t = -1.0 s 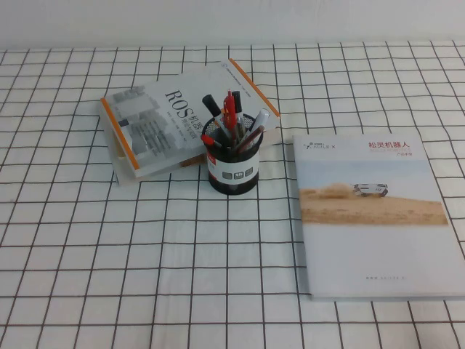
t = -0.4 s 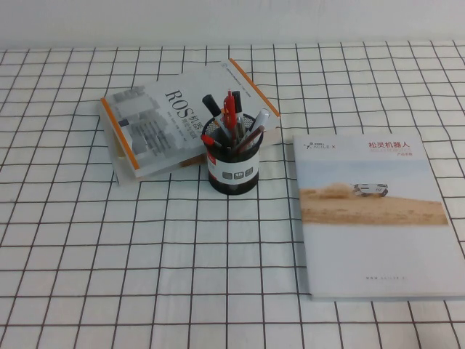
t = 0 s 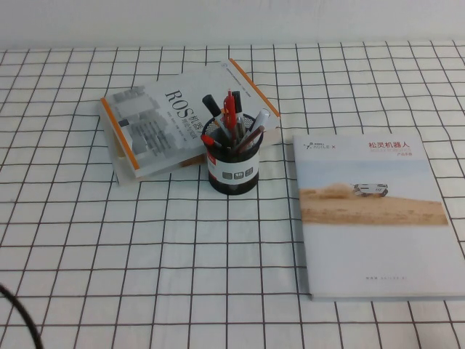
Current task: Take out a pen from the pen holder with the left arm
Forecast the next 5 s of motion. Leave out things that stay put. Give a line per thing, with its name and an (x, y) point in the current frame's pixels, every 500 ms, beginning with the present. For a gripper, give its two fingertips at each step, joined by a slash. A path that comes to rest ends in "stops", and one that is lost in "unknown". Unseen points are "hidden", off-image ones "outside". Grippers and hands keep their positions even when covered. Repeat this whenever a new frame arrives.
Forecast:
red and black pencil: (239, 149) (239, 149) (239, 149) (239, 149) (239, 149) (239, 149) (211, 126) (184, 102) (156, 79) (127, 241) (144, 236)
black robot gripper: outside (67, 133)/(73, 144) (195, 137)/(201, 146) (232, 137)/(262, 159) (255, 117)/(282, 142) (262, 119)/(280, 137) (222, 85)/(240, 98) (183, 52)/(199, 60) (144, 18)/(158, 22) (123, 193)/(134, 194) (145, 194)/(157, 195)

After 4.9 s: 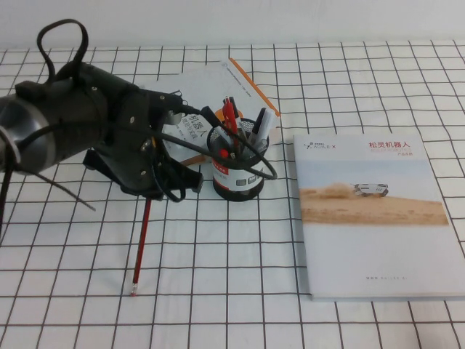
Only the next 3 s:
black robot gripper: (143, 193)/(155, 195) (153, 195)/(164, 196) (155, 172)/(169, 178) (73, 163)/(82, 175) outside outside outside

